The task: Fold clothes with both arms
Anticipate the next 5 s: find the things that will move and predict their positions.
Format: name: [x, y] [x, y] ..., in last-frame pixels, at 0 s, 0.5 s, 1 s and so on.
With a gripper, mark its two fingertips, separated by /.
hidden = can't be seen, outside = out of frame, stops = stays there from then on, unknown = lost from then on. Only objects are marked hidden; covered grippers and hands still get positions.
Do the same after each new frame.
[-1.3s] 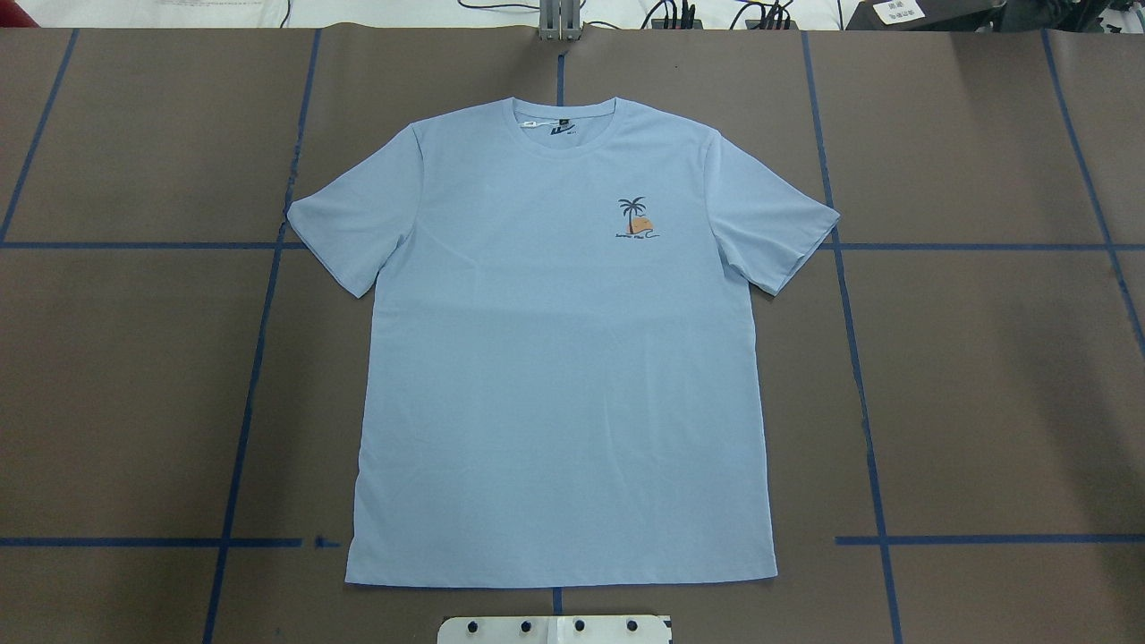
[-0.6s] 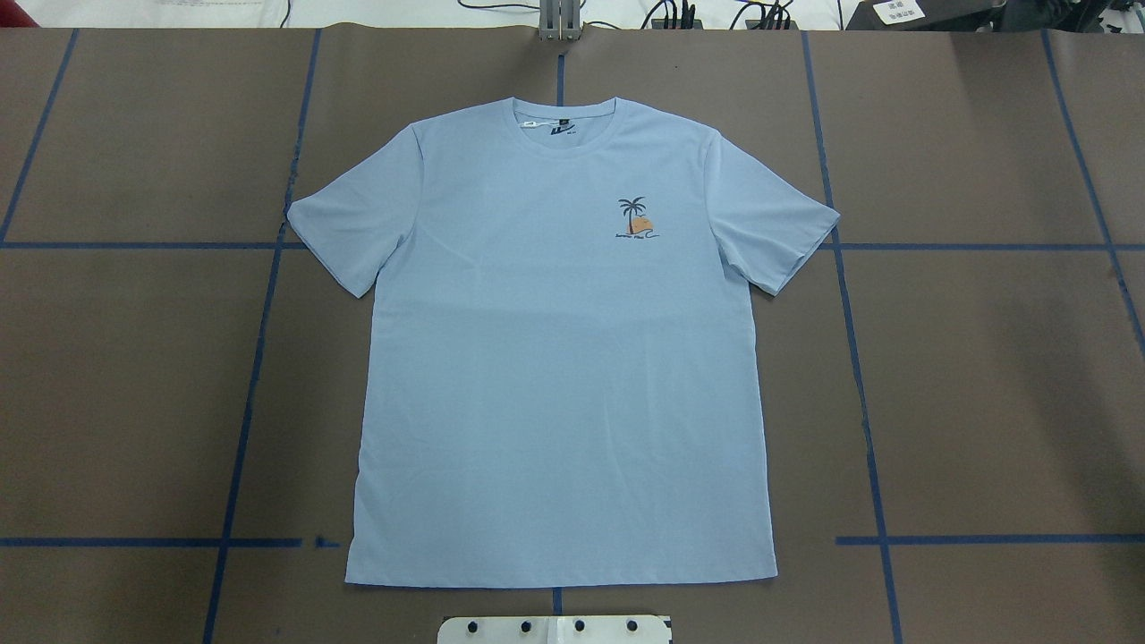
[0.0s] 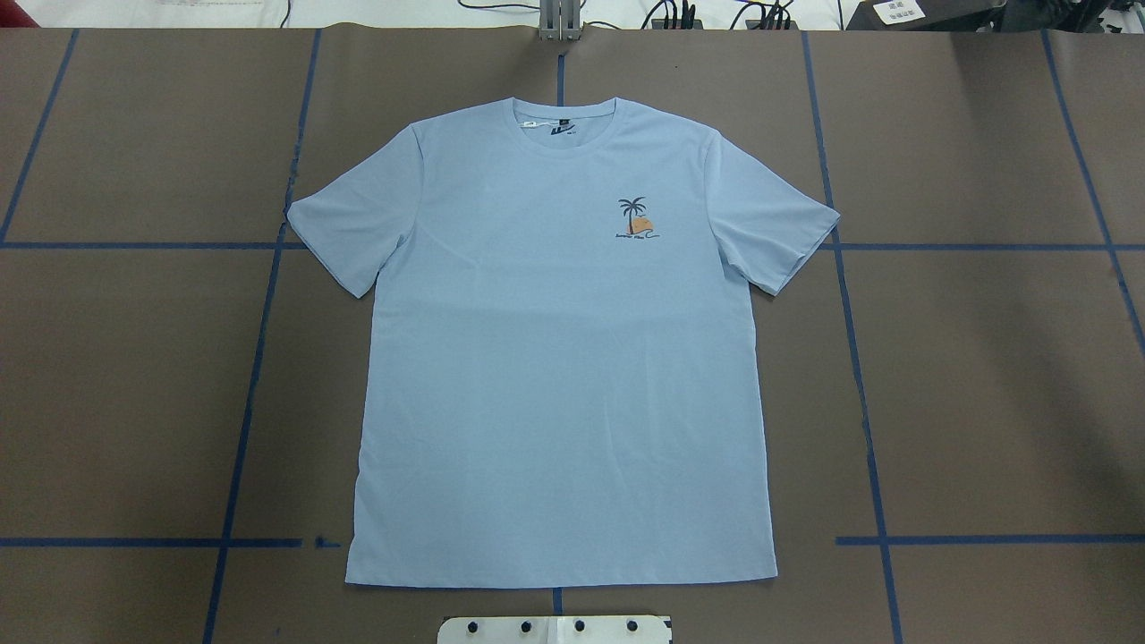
robot's right gripper: outside outside [1081, 179]/[1139, 156] [915, 172]/[974, 162] [823, 202]/[872, 197] [819, 224]/[850, 220] [818, 221]/[846, 217] [823, 215]/[829, 215] [801, 189]/[802, 189] [703, 193]/[704, 193] [661, 191]/[661, 191]

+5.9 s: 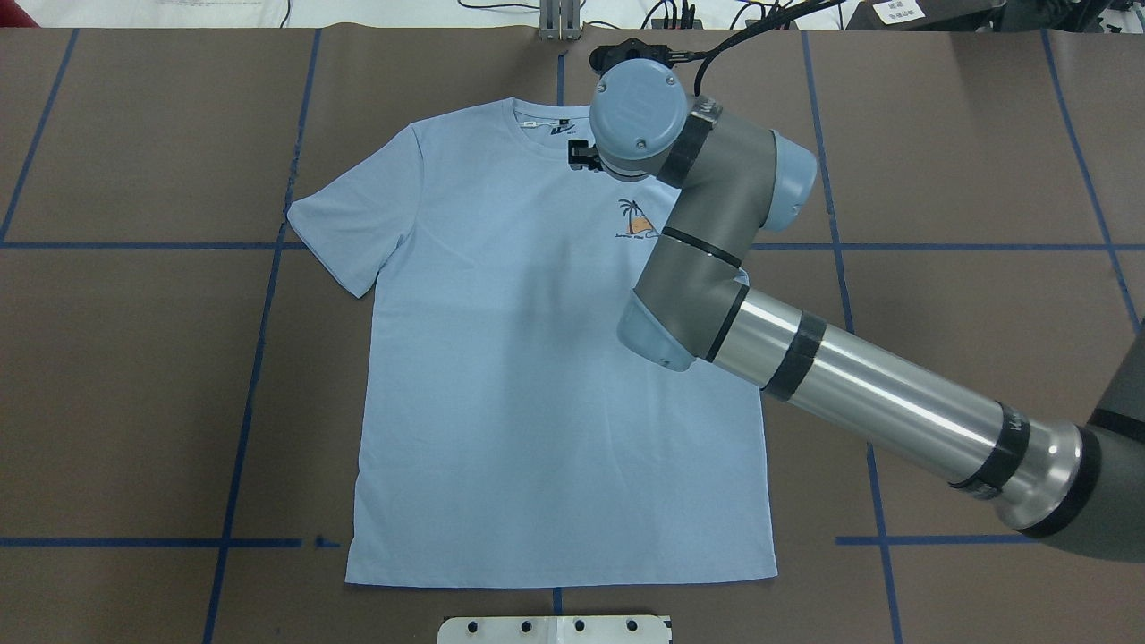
robot's left gripper: outside outside [11, 159]/[76, 166] [218, 183]/[257, 177] [257, 191]/[293, 184] [275, 198]/[307, 193] [282, 211]/[313, 206] [292, 220]/[313, 217] [306, 217]/[307, 217] [328, 205]/[329, 205] [404, 222]/[405, 222]
robot's right gripper: [602, 166]/[655, 165] [707, 140]/[774, 129] [854, 152]/[921, 135] [905, 158]/[970, 141] [910, 161]/[975, 144] [916, 166]/[981, 149] [920, 169]/[984, 152] stops

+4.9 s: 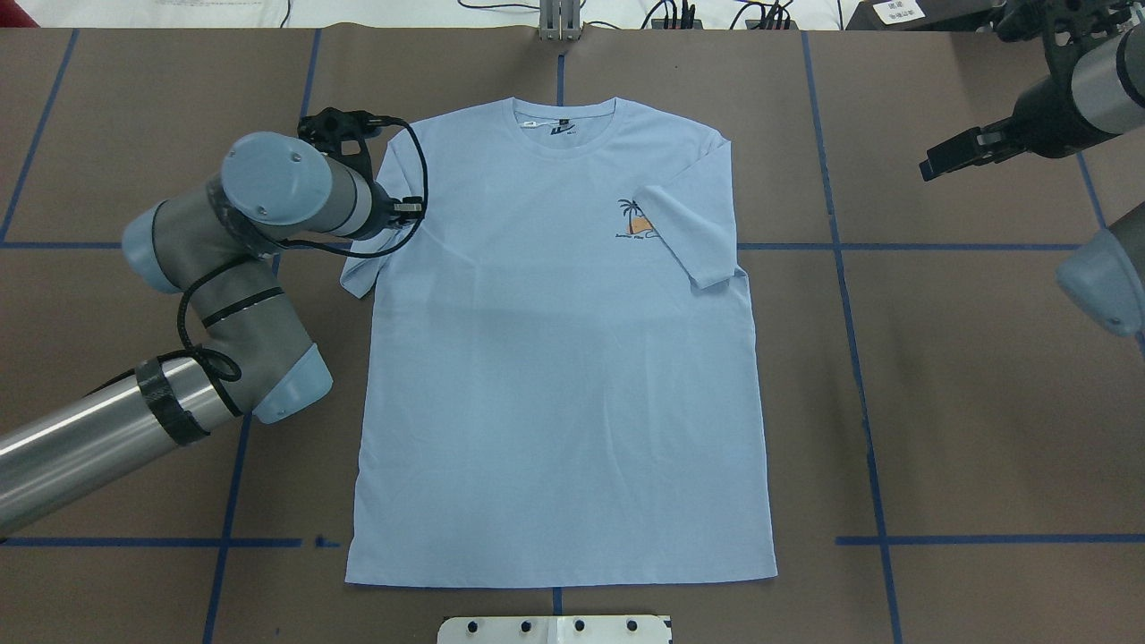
robot's left gripper: [394, 219]/[395, 219] [430, 228]/[431, 228] [448, 223]/[449, 222] [454, 220]/[455, 220] [447, 221]/[469, 219] [406, 230]/[470, 226] [365, 278]/[432, 270] [358, 393]/[421, 371] [369, 498]/[416, 472] [339, 548]/[388, 524] [341, 568]/[385, 548]
robot's right gripper: [924, 173]/[990, 156] [924, 171]/[989, 155] [925, 174]/[991, 157] [927, 175]/[992, 159] [927, 176]/[992, 159] [877, 200]/[943, 191] [743, 299]/[811, 308] [723, 425]/[789, 450] [727, 474]/[795, 498] [718, 486]/[787, 506] [717, 487]/[786, 507]

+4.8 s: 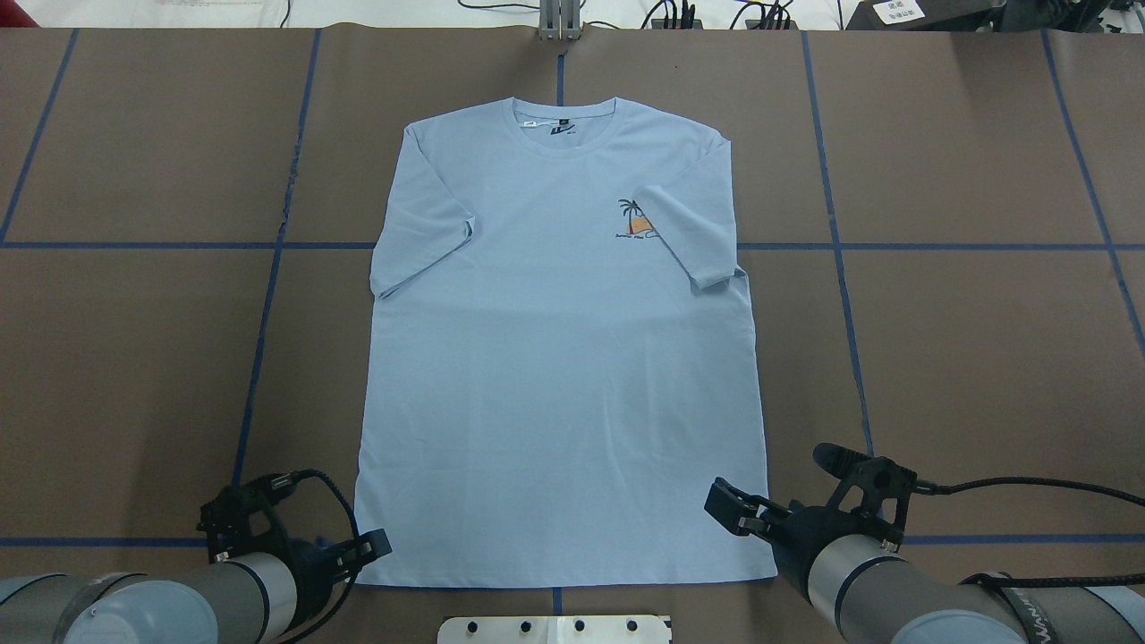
robot's left gripper: [340, 561]/[386, 540] [342, 576]/[384, 558] [347, 577]/[381, 562] [366, 571]/[367, 571] [373, 571]/[373, 571] stops
robot's right gripper: [718, 486]/[786, 507] [717, 489]/[786, 509] [715, 492]/[784, 511] [715, 496]/[784, 516] [723, 527]/[781, 548] [736, 538]/[791, 556] [737, 537]/[784, 553] [743, 541]/[776, 552] [750, 544]/[770, 550] [743, 539]/[789, 553] [747, 544]/[800, 560]

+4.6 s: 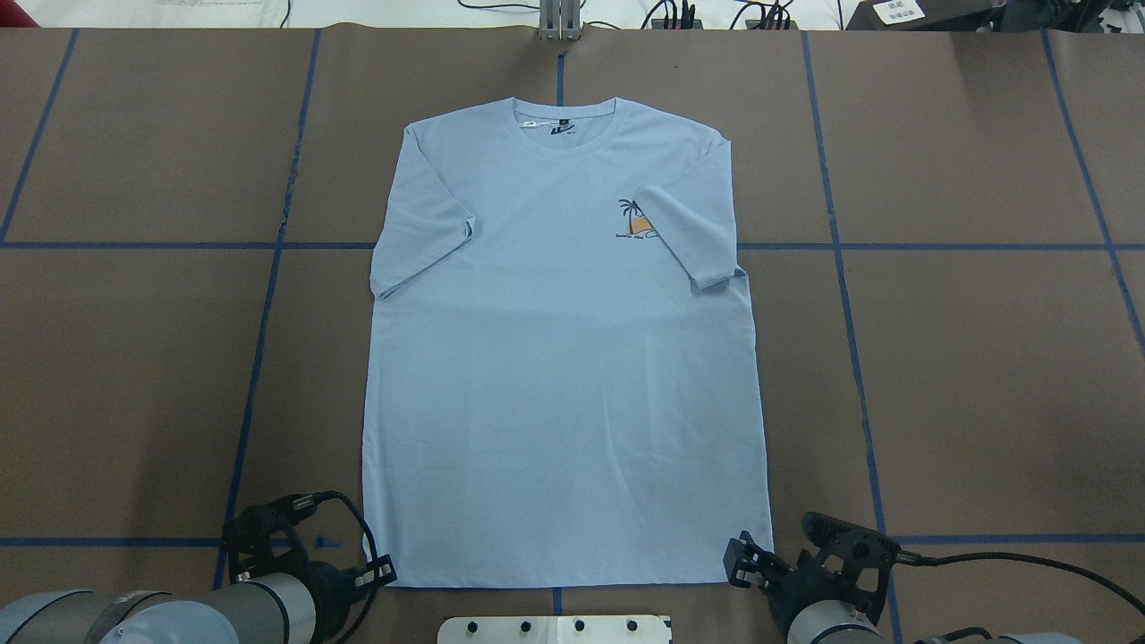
light blue T-shirt: [562, 349] [563, 349] [564, 349] [565, 349] [565, 349] [565, 349] [560, 370] [545, 409] [540, 367] [539, 321] [538, 303]
robot's left gripper: [380, 572]/[381, 572] [382, 573]/[382, 572] [384, 573]/[384, 573] [385, 573]/[386, 573] [386, 573]/[387, 573] [388, 572]/[388, 572] [365, 596]/[365, 596] [297, 581]/[298, 581] [289, 454]/[290, 454] [336, 327]/[337, 327] [324, 236]/[324, 236]
robot's right gripper: [744, 539]/[797, 556] [747, 544]/[800, 560] [752, 547]/[793, 560] [753, 555]/[789, 566] [761, 560]/[778, 565] [765, 556]/[766, 556] [777, 554]/[779, 554] [802, 524]/[804, 525] [773, 404]/[775, 405] [732, 280]/[733, 280] [730, 237]/[732, 237]

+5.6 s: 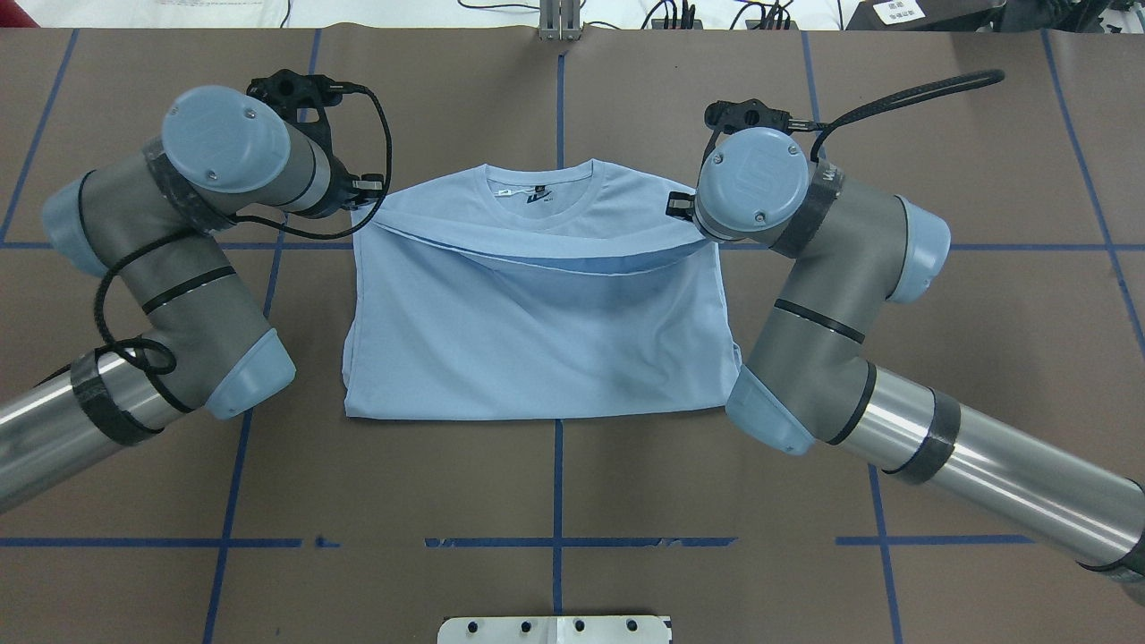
robot's left gripper: [353, 201]/[353, 201] [360, 202]/[360, 202] [370, 197]/[370, 197] [370, 199]/[370, 199] [367, 199]/[377, 199] [335, 221]/[397, 219] [308, 326]/[367, 321] [333, 382]/[364, 378] [341, 398]/[373, 395] stops
robot's right gripper: [715, 221]/[716, 221] [722, 203]/[723, 204] [718, 190]/[720, 191] [719, 196]/[720, 196] [710, 198]/[723, 201] [678, 196]/[735, 198] stops

